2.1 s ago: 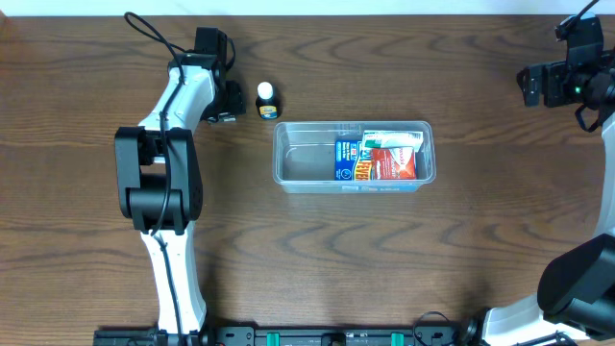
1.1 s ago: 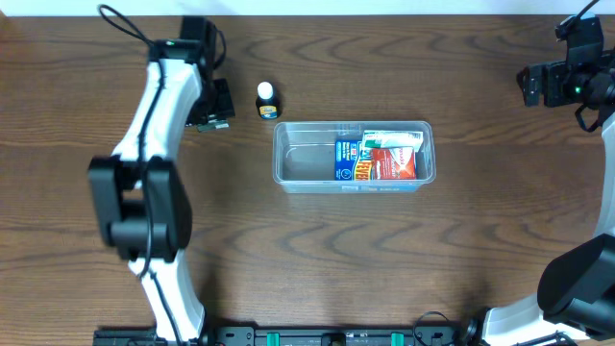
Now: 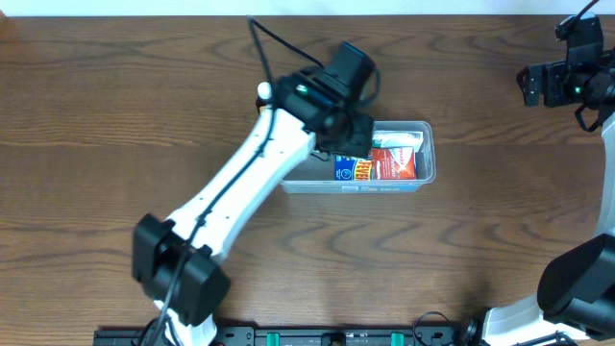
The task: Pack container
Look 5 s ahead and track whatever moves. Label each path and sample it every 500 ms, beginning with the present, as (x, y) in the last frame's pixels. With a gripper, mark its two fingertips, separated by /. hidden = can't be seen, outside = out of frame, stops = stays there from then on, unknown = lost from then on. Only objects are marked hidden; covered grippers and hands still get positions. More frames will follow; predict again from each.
small green box with round white logo: (350, 146) (353, 156) (355, 163) stops
robot's left gripper: (342, 137)/(368, 146) (345, 153)/(370, 160) (344, 160)/(367, 166) (344, 158)/(369, 165) (341, 157)/(374, 165) (341, 157)/(375, 165) (322, 106)/(366, 125) (221, 53)/(270, 66) (245, 72)/(285, 90) (249, 73)/(287, 92) (260, 81)/(279, 91)

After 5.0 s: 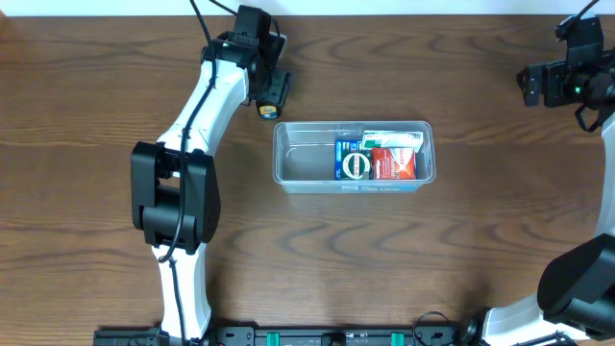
small dark bottle with white cap: (267, 102) (269, 103) (263, 96) (266, 102) (285, 135) (296, 144) (307, 152) (308, 157) (308, 162) stops
robot's left gripper: (258, 81)/(281, 92) (265, 85)/(274, 90) (260, 84)/(270, 89) (244, 71)/(256, 75) (292, 121)/(304, 126) (301, 128)/(312, 134) (304, 132)/(315, 138) (305, 136)/(316, 141) (305, 143)/(316, 147) (301, 142)/(320, 149) (289, 123)/(334, 138)

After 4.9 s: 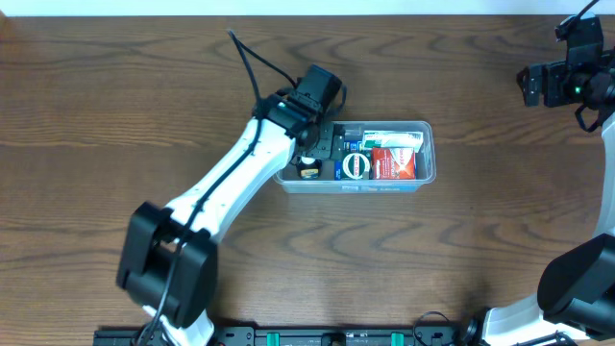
robot's left gripper: (290, 130)/(333, 146) (258, 119)/(313, 139) (181, 172)/(244, 194) (126, 176)/(195, 179) (116, 169)/(183, 168) (127, 183)/(188, 179) (145, 190)/(200, 187) (152, 195)/(204, 193) stops

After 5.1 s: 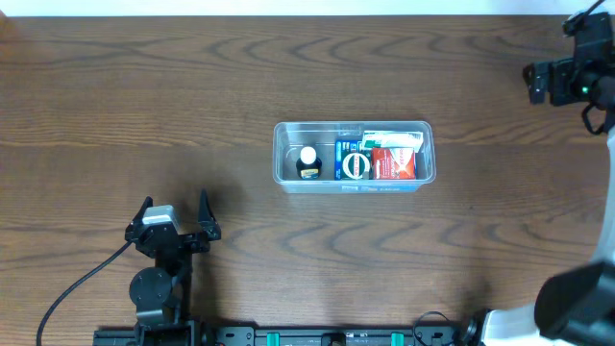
robot's right gripper: (529, 68)/(587, 56) (476, 57)/(543, 22) (459, 88)/(527, 41) (455, 130)/(526, 94) (440, 170)/(501, 145) (431, 191)/(488, 171) (437, 195)/(492, 180) (441, 197)/(496, 187) stops

